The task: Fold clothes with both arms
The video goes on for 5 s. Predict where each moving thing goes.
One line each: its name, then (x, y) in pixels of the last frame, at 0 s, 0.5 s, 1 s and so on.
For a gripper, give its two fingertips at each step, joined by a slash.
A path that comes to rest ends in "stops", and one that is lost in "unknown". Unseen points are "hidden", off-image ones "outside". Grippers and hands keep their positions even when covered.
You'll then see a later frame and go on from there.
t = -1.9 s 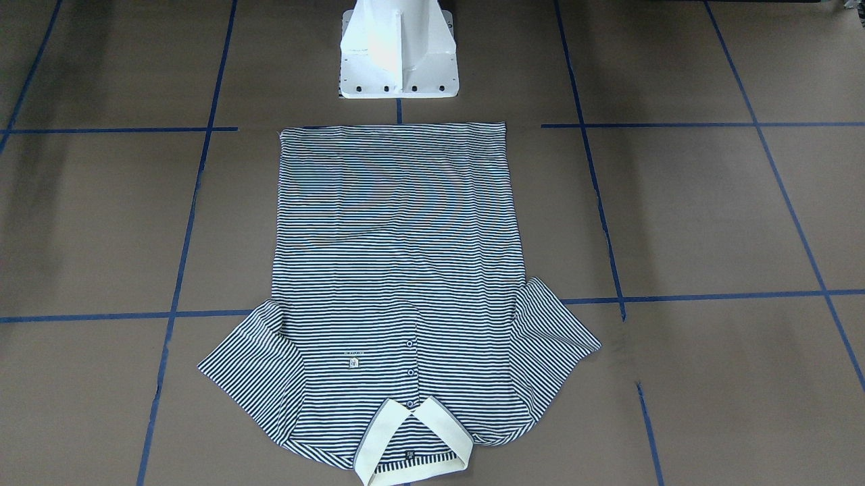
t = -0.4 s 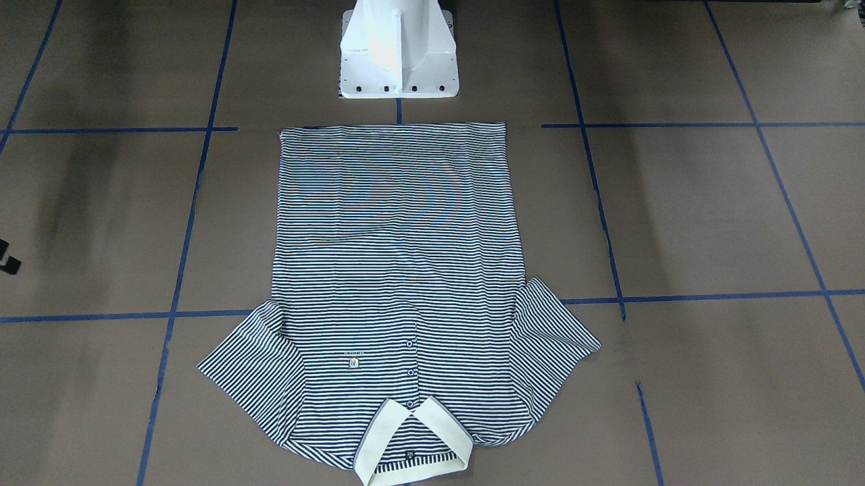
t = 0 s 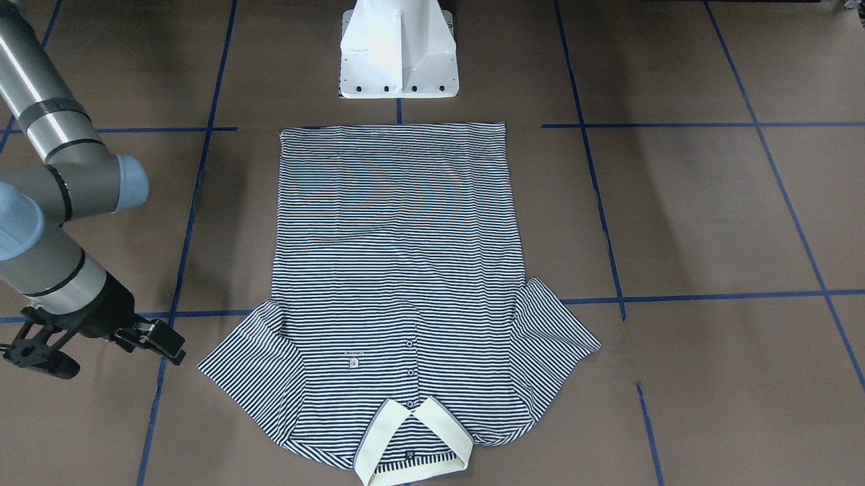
robot's left gripper: outside outside outside outside outside outside outside outside/(861, 153) (808, 225)/(768, 205) (659, 294)/(612, 285) (630, 339)/(589, 334)
robot's right gripper: (180, 360)/(136, 348) (214, 378)/(181, 362) (221, 374)/(191, 360) (214, 371)/(197, 363) (215, 369)/(215, 369) (257, 371)/(257, 371) (310, 383)/(309, 383) (312, 396)/(309, 395) (319, 385)/(284, 371) (228, 350)/(183, 335) (177, 327)/(132, 315)

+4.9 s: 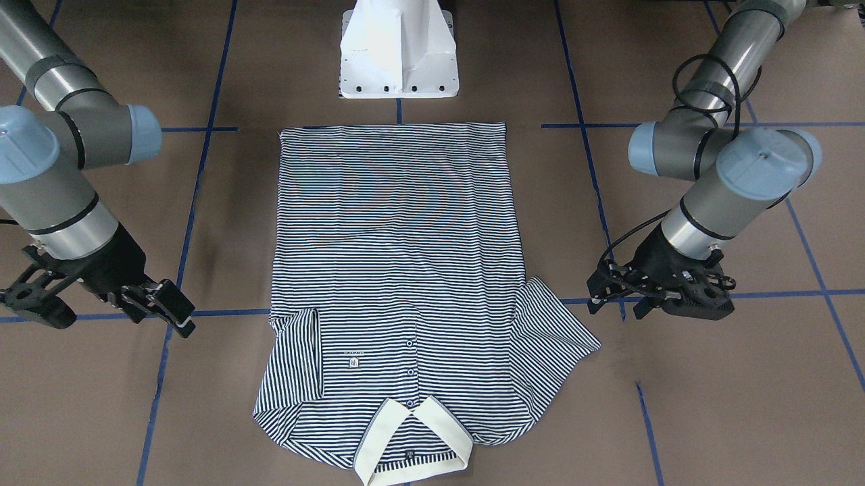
robot's left gripper: (630, 337)/(589, 332) (615, 349)/(582, 346) (607, 354)/(578, 351) (603, 358)/(585, 356) (592, 357)/(591, 357) (550, 338)/(549, 338) (497, 351)/(496, 351) (486, 363)/(485, 363) (488, 362)/(476, 361) (508, 331)/(474, 324) (531, 262)/(499, 249)
robot's right gripper: (178, 327)/(133, 315) (175, 327)/(130, 315) (173, 328)/(128, 315) (172, 328)/(128, 315) (170, 329)/(126, 316) (168, 330)/(124, 317) (164, 333)/(118, 321) (163, 334)/(118, 322) (175, 327)/(129, 316) (242, 259)/(206, 246) (282, 180)/(255, 168)

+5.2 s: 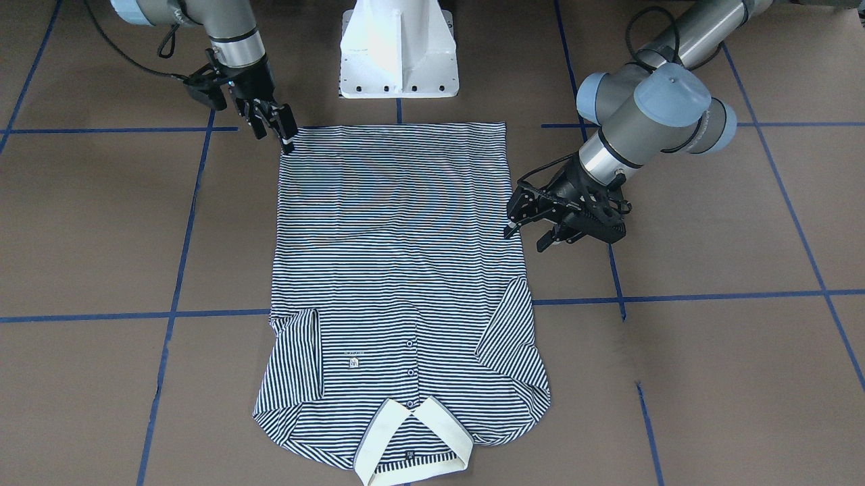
robot's left gripper: (535, 252)/(504, 239) (535, 247)/(502, 233) (535, 247)/(501, 232) (535, 246)/(501, 231) (535, 246)/(501, 231) (529, 235)/(496, 220) (512, 178)/(479, 170) (509, 148)/(481, 146) (511, 138)/(485, 138) (507, 134)/(487, 134) (495, 127)/(494, 127)
robot's right gripper: (290, 153)/(264, 139) (296, 137)/(273, 122) (298, 140)/(275, 125) (296, 140)/(279, 128) (292, 140)/(281, 132) (290, 133)/(289, 132) stops

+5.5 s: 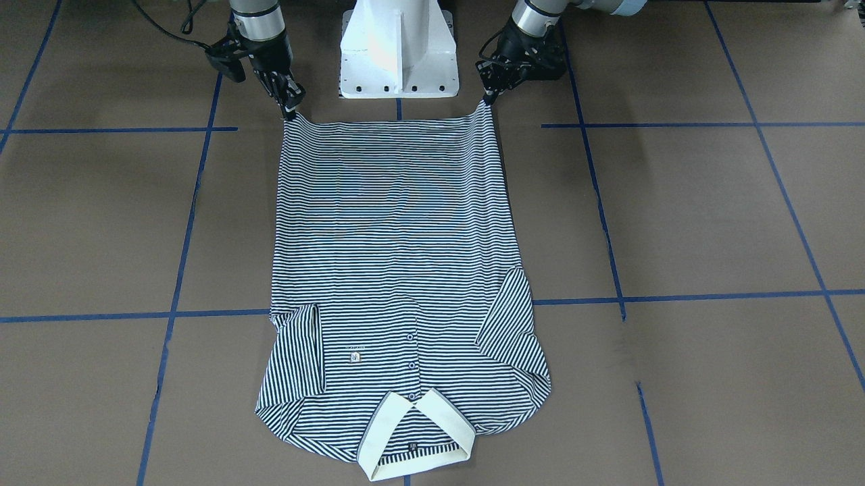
striped polo shirt: (400, 290) (401, 304) (403, 317) (404, 330) (405, 337) (407, 344) stops
robot's left gripper: (486, 105)/(486, 105) (486, 102)/(486, 102) (487, 184)/(487, 184) (534, 288)/(533, 288) (536, 328)/(536, 328) (549, 357)/(548, 357) (559, 367)/(558, 367) (556, 368)/(555, 368) stops
robot's right gripper: (292, 118)/(291, 117) (285, 116)/(284, 116) (273, 179)/(273, 179) (260, 267)/(259, 267) (263, 352)/(263, 352) (261, 381)/(261, 380) (260, 393)/(259, 392) (261, 396)/(260, 395) (268, 401)/(259, 392) (284, 405)/(261, 382) (277, 345)/(254, 323)

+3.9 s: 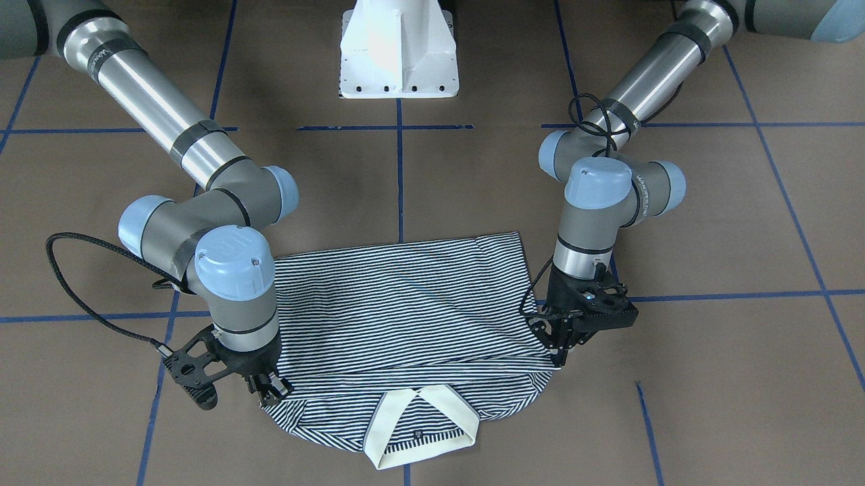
striped polo shirt: (407, 346) (407, 346) (407, 346) (407, 346) (407, 346) (407, 346) (401, 328) (394, 305) (383, 279) (349, 213) (349, 213)
robot's left gripper: (556, 368)/(554, 368) (560, 368)/(552, 369) (558, 369)/(549, 370) (562, 369)/(552, 369) (561, 368)/(552, 369) (561, 368)/(552, 369) (561, 368)/(551, 369) (558, 365)/(549, 365) (550, 354)/(541, 355) (521, 316)/(512, 315) (503, 261)/(493, 260)
robot's right gripper: (266, 400)/(259, 393) (283, 406)/(260, 383) (277, 360)/(254, 337) (278, 289)/(256, 269) (285, 277)/(261, 258) (287, 272)/(270, 258) (282, 265)/(281, 264) (297, 228)/(296, 228) (290, 129)/(289, 128) (293, 89)/(284, 84) (292, 104)/(262, 87)

